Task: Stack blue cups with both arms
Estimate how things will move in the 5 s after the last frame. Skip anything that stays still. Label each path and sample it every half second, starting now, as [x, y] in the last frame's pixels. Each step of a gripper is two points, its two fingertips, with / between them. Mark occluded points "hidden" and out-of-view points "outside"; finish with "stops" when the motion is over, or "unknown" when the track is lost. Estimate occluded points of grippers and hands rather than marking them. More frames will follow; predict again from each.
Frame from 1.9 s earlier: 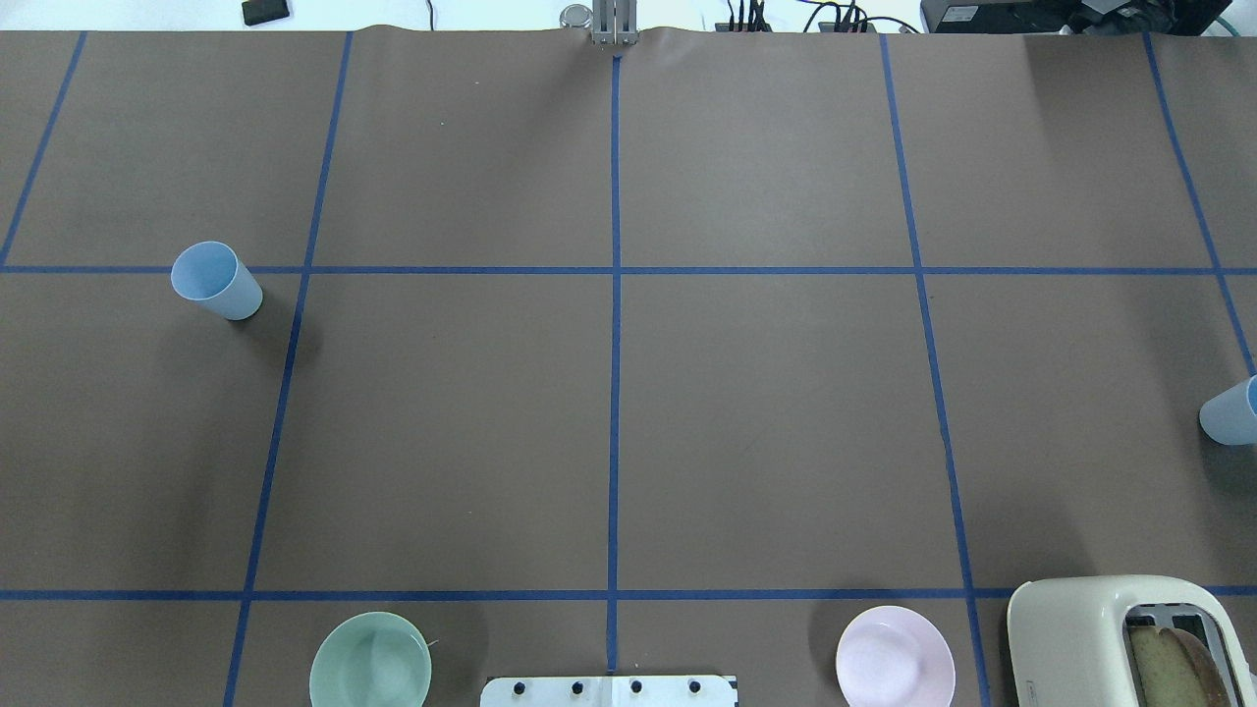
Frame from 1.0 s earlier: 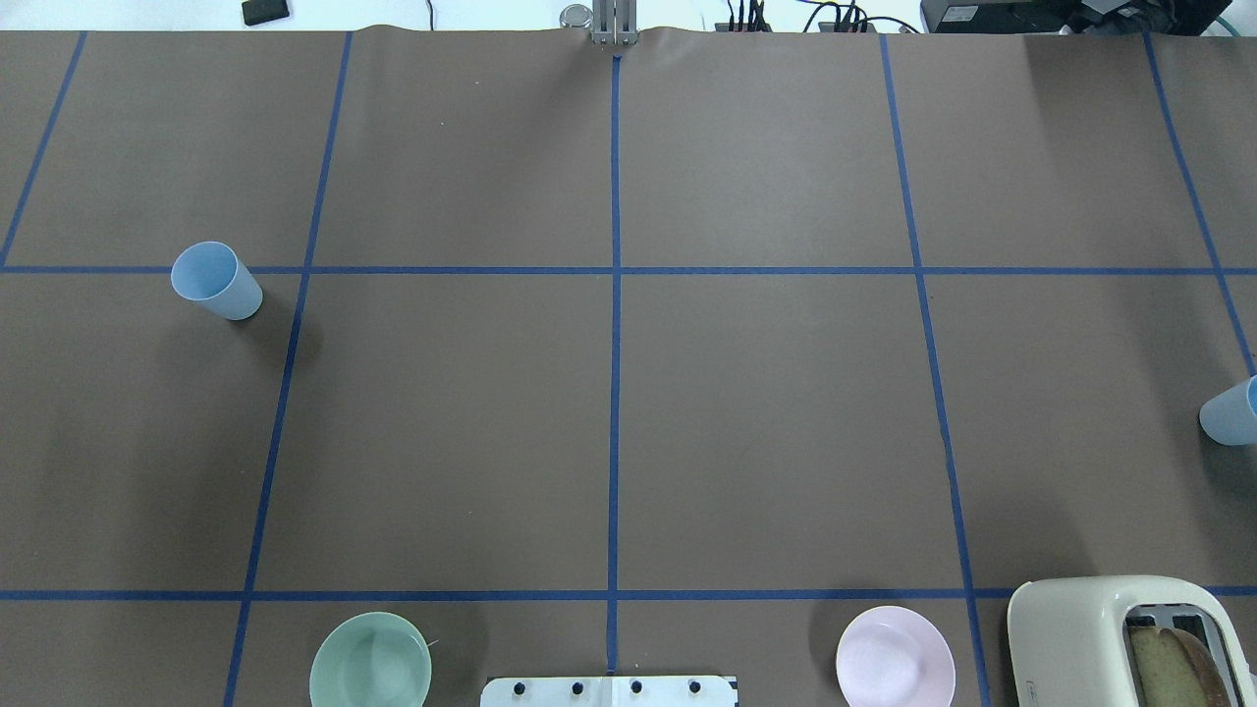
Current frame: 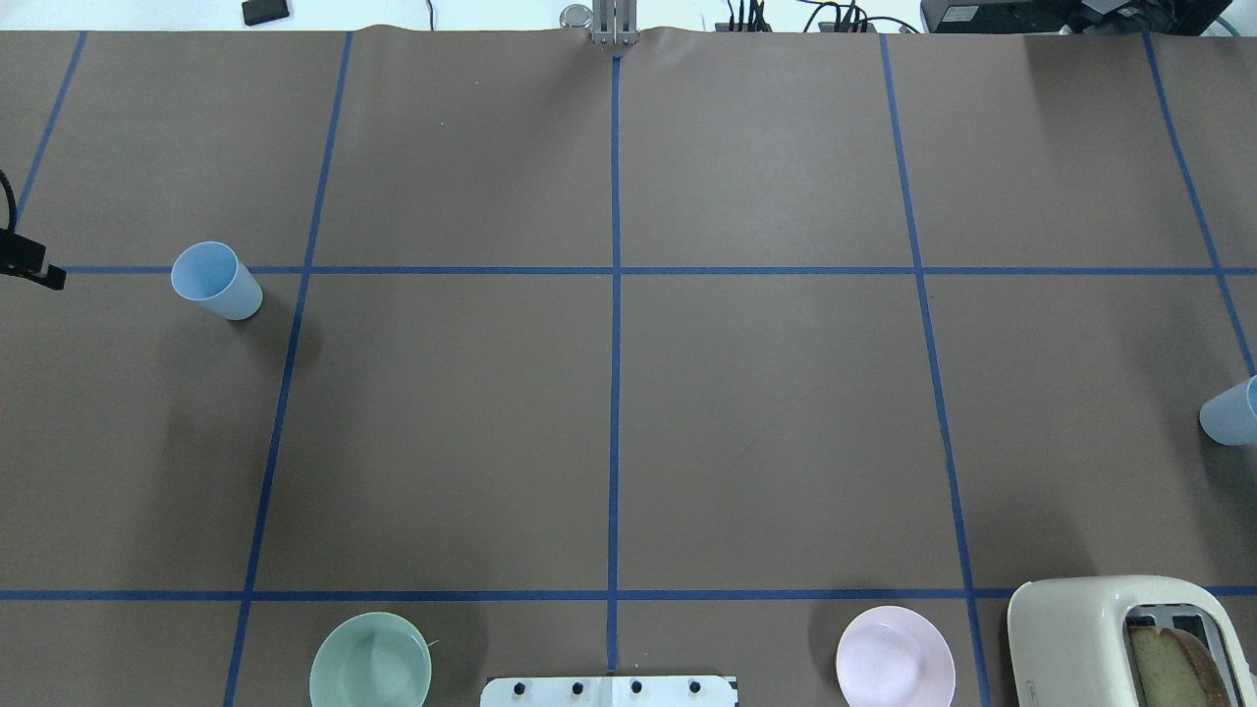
light blue cup: [216, 281] [216, 281] [216, 281] [216, 281] [216, 281] [216, 281] [216, 281] [216, 281] [216, 281] [219, 279] [241, 259]
robot's left gripper: outside/[60, 281] [72, 272]/[145, 266] [99, 276]/[173, 272] [133, 291]/[197, 289] [148, 292]/[203, 291] [143, 279]/[197, 278] [136, 271]/[188, 269] [152, 269]/[195, 267] [161, 275]/[199, 273] [184, 274]/[186, 274] [198, 263]/[199, 263]

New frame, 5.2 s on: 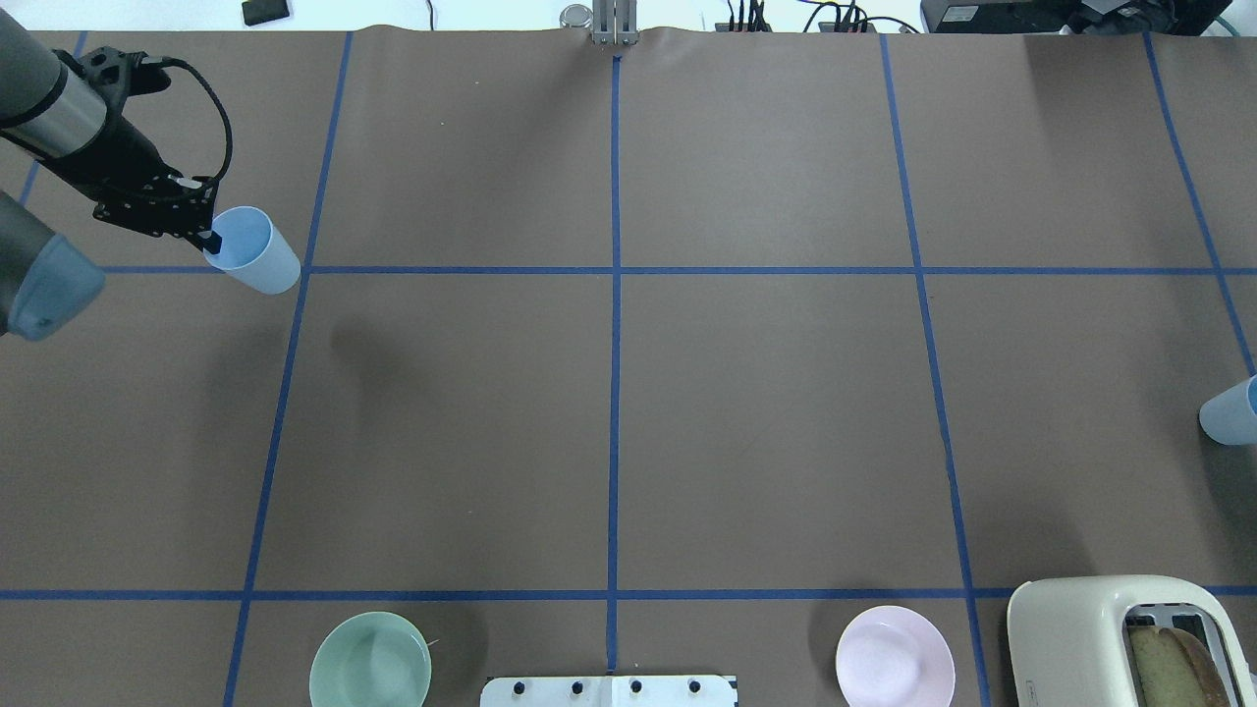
light blue cup: [251, 249] [360, 267] [469, 285] [544, 304] [576, 342] [599, 369] [609, 373] stops
light blue cup: [1241, 410] [1241, 410] [1241, 410] [1241, 410] [1238, 399] [1231, 376] [1218, 330] [1179, 274] [1061, 213] [848, 253] [689, 298]
robot's left gripper: [215, 246]/[217, 246] [321, 230]/[323, 230] [432, 267]/[433, 266] [511, 310]/[512, 310] [543, 346]/[545, 345] [566, 372]/[567, 372] [575, 377]/[577, 376] [580, 375]/[586, 373] [537, 340]/[601, 319] [419, 282]/[499, 263] [260, 226]/[340, 230]
robot's right gripper: outside outside outside outside outside outside [1252, 311]/[1255, 309] [1224, 256]/[1226, 255] [1091, 188]/[1093, 187] [873, 237]/[876, 236] [713, 281]/[716, 281]

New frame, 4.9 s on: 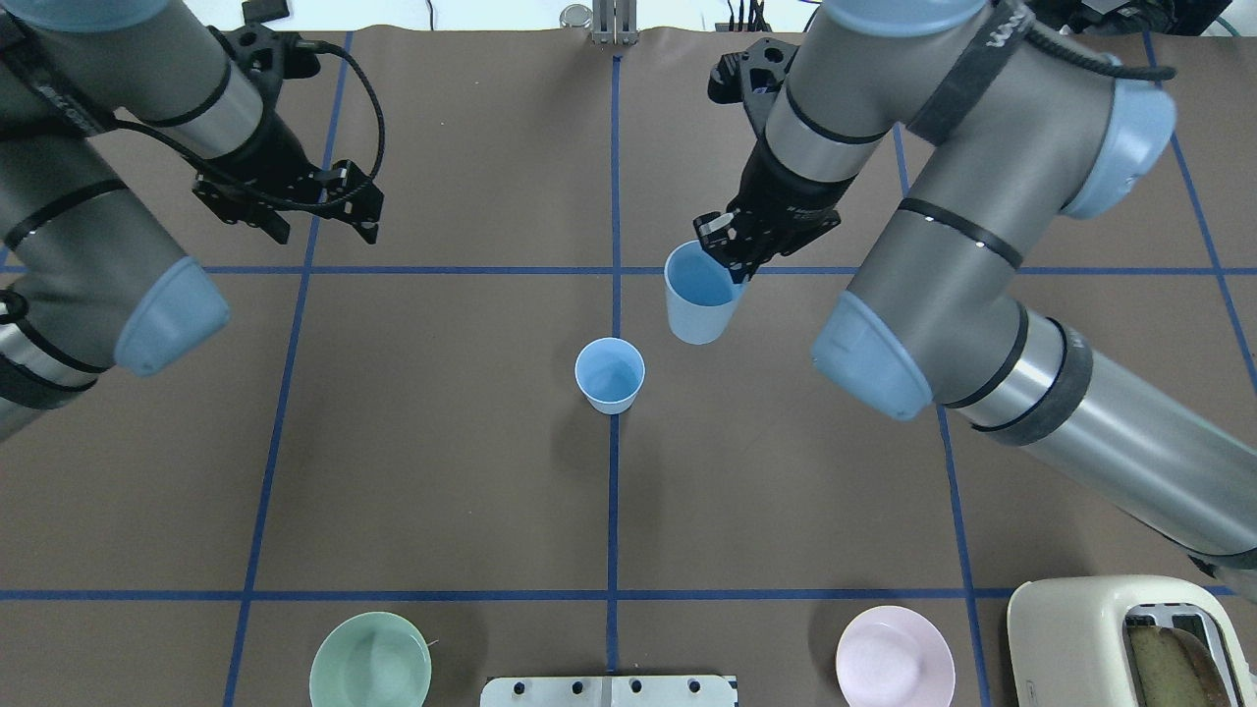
light blue cup: [703, 293] [635, 323] [614, 352] [611, 363] stops
robot's left gripper: [292, 236]/[373, 236] [183, 214]/[262, 226] [176, 214]/[255, 227] [176, 215]/[254, 228] [175, 215]/[254, 229] [175, 216]/[254, 228] [175, 216]/[254, 228] [174, 215]/[253, 228] [135, 187]/[215, 202] [10, 145]/[92, 166] outside
robot's right gripper: [738, 275]/[741, 274] [664, 308]/[667, 307] [643, 338]/[646, 338] [642, 347]/[645, 346] [639, 355]/[642, 354] [638, 349]/[641, 348] [638, 345]/[642, 343] [617, 342]/[674, 325] [656, 258]/[735, 241] [802, 128]/[883, 121] [1019, 93]/[1098, 81]

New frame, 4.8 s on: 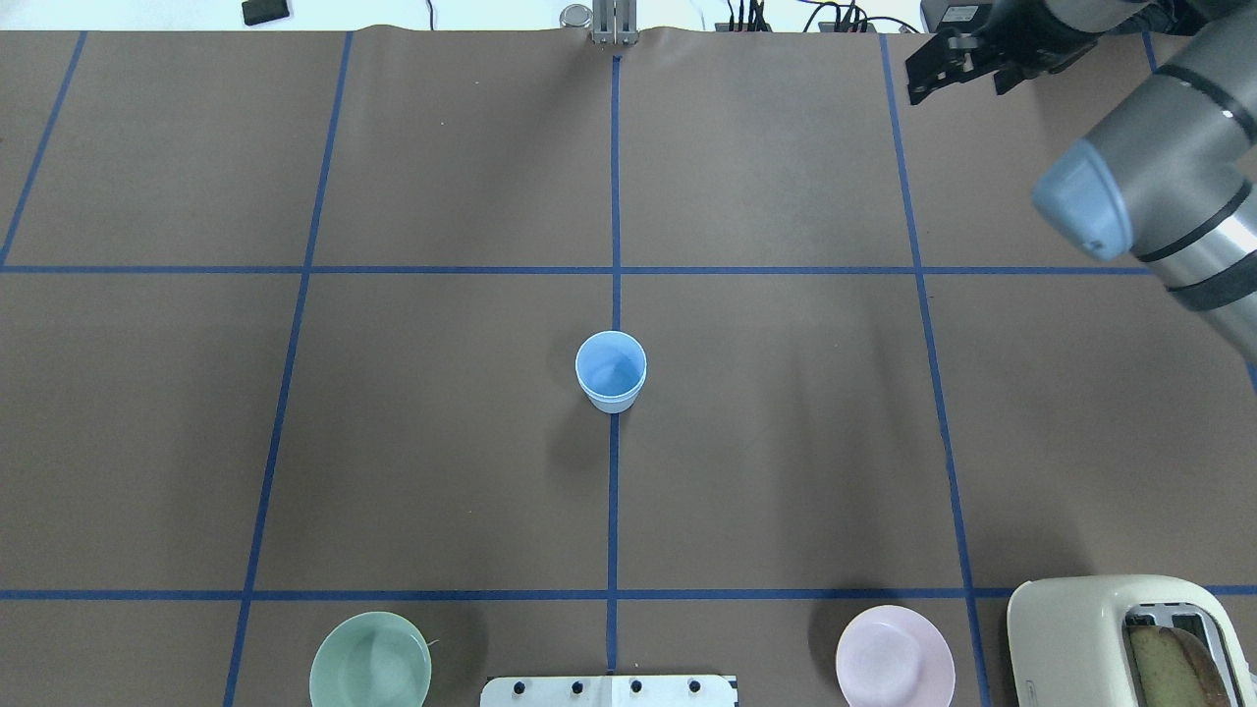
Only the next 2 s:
robot's right gripper: [918, 96]/[997, 86] [1122, 118]/[1201, 107] outside outside outside

